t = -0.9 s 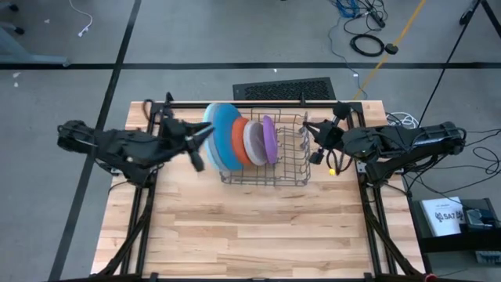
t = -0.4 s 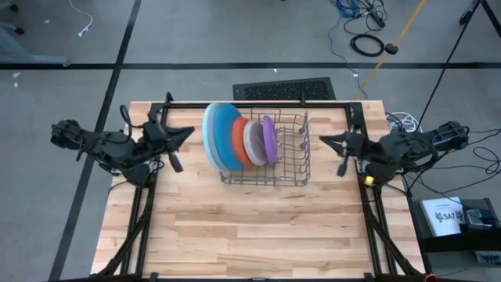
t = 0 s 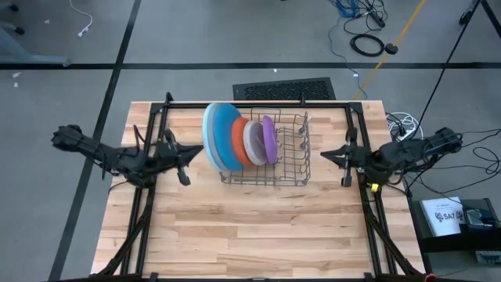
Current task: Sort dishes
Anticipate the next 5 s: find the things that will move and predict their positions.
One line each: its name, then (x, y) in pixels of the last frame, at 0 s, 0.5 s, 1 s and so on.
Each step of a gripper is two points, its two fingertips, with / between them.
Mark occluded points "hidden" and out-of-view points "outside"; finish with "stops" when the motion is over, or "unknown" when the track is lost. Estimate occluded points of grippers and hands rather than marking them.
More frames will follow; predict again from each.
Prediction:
robot's left gripper: (204, 146)/(204, 147) (206, 157)/(206, 157) (207, 162)/(207, 162) (206, 163)/(206, 163) (199, 160)/(199, 160) stops
robot's right gripper: (320, 154)/(320, 154) (316, 163)/(316, 163) (318, 168)/(318, 168) (319, 168)/(319, 168) (318, 173)/(318, 173) stops

